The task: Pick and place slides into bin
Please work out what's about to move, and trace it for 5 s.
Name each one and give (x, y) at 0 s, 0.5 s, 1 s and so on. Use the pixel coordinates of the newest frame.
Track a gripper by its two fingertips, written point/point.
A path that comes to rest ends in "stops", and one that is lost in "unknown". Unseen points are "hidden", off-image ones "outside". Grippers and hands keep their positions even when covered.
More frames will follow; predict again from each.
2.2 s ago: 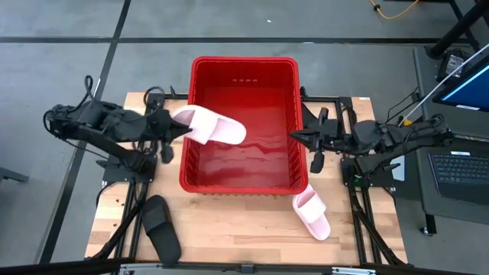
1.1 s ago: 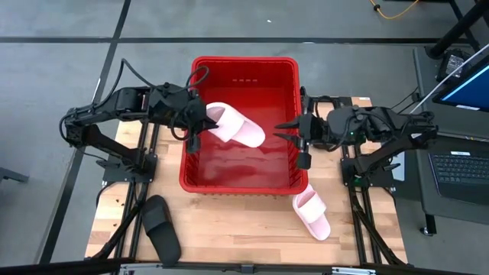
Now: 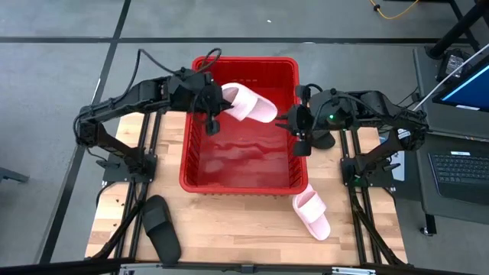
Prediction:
pink slide sandal: (248, 103) (260, 89) (258, 89) (256, 89) (254, 89) (254, 89) (254, 88) (251, 87) (246, 90) stops
robot's left gripper: (232, 105)/(232, 106) (244, 92)/(244, 92) (245, 87)/(245, 87) (245, 83)/(245, 83) (248, 86)/(248, 86) (249, 91)/(249, 91) (247, 88)/(247, 88) (243, 87)/(243, 87) (240, 90)/(240, 90) (240, 91)/(240, 91) (237, 88)/(238, 88)
robot's right gripper: (276, 125)/(276, 121) (282, 128)/(282, 128) (283, 124)/(283, 124) (281, 114)/(281, 114) (282, 111)/(282, 111) (282, 113)/(282, 113) (281, 112)/(281, 112) (278, 109)/(278, 109) (275, 104)/(275, 103) stops

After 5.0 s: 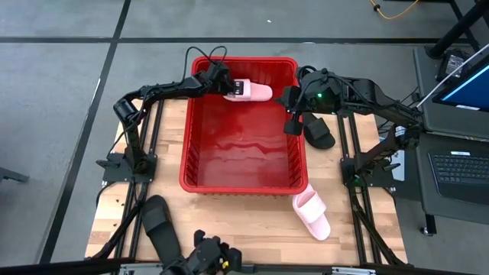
robot's left gripper: (237, 88)/(238, 88) (234, 86)/(238, 86) (232, 82)/(237, 82) (237, 66)/(241, 69) (221, 69)/(221, 69) (206, 105)/(206, 105) (199, 130)/(199, 130) (193, 136)/(193, 136) stops
robot's right gripper: (274, 101)/(274, 101) (274, 101)/(274, 101) (274, 102)/(274, 101) (274, 101)/(274, 101) (294, 101)/(294, 101) (298, 140)/(298, 139) (302, 164)/(302, 164) (313, 191)/(313, 191) (317, 221)/(317, 221) (313, 235)/(313, 235) (315, 241)/(315, 241)

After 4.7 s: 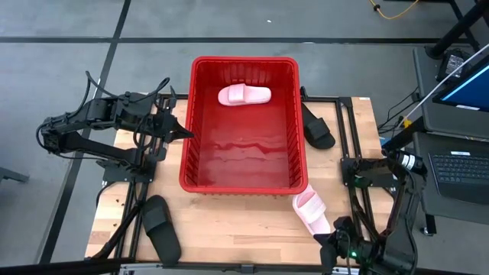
robot's right gripper: (315, 236)/(315, 236) (314, 240)/(315, 240) (309, 238)/(309, 238) (319, 236)/(319, 236) (313, 233)/(314, 232) (310, 233)/(310, 233) (308, 235)/(308, 235) (307, 234)/(310, 231) (308, 230)/(312, 225) (305, 221)/(309, 217) (301, 225)/(306, 221)

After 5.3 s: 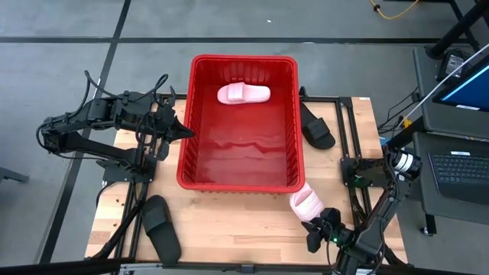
pink slide sandal: (309, 209) (310, 210) (311, 217) (309, 225) (307, 232) (298, 224) (278, 192) (261, 162) (259, 142) (259, 129) (260, 128)
robot's left gripper: (194, 135)/(194, 135) (194, 135)/(194, 135) (194, 135)/(194, 135) (194, 135)/(194, 135) (194, 135)/(194, 135) (194, 135)/(194, 135) (189, 154)/(189, 154) (204, 154)/(200, 161) (233, 134)/(231, 144) (241, 124)/(241, 133) (240, 123)/(241, 131)
robot's right gripper: (302, 222)/(306, 218) (302, 219)/(305, 216) (303, 219)/(304, 219) (306, 233)/(306, 233) (303, 247)/(303, 247) (295, 240)/(295, 239) (268, 209)/(268, 209) (256, 177)/(256, 177) (252, 156)/(252, 156) (252, 146)/(252, 146) (254, 146)/(254, 145)

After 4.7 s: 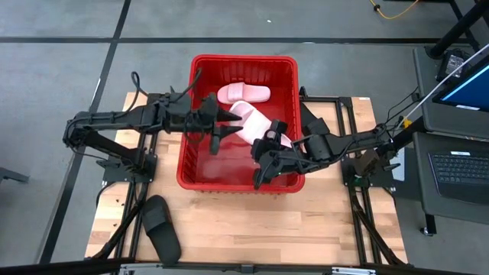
pink slide sandal: (260, 128) (261, 128) (262, 128) (259, 118) (256, 108) (254, 99) (254, 101) (255, 103) (254, 104) (251, 103) (247, 102)
robot's left gripper: (240, 119)/(241, 127) (241, 124)/(242, 132) (248, 130)/(248, 137) (248, 135)/(248, 135) (246, 115)/(246, 115) (242, 101)/(242, 101) (243, 89)/(243, 90) (241, 96)/(241, 96) (249, 107)/(249, 107) (246, 107)/(246, 107) (242, 98)/(242, 98)
robot's right gripper: (253, 145)/(253, 145) (254, 146)/(254, 145) (254, 146)/(255, 145) (254, 150)/(254, 148) (253, 152)/(256, 142) (261, 139)/(262, 136) (275, 121)/(275, 121) (280, 126)/(280, 125) (279, 132)/(279, 132) stops

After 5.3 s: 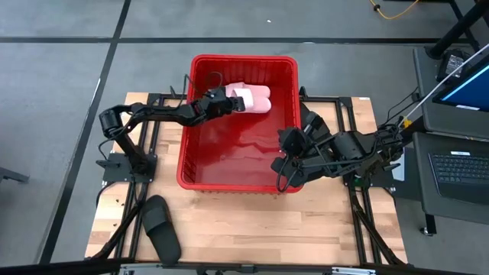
pink slide sandal: (245, 102) (249, 106) (251, 107) (249, 108) (248, 109) stops
robot's left gripper: (242, 100)/(242, 100) (247, 105)/(247, 105) (244, 106)/(244, 106) (240, 108)/(241, 108) (239, 107)/(242, 107) (229, 111)/(236, 112) (232, 107)/(238, 108) (240, 107)/(243, 109) (218, 134)/(218, 134) (198, 139)/(198, 139) (198, 140)/(198, 141)
robot's right gripper: (279, 132)/(279, 131) (279, 132)/(279, 131) (279, 132)/(279, 131) (279, 132)/(279, 132) (279, 133)/(279, 133) (279, 133)/(279, 133) (279, 134)/(279, 134) (279, 134)/(279, 134) (277, 135)/(277, 135) (272, 140)/(272, 140) (269, 139)/(269, 139)

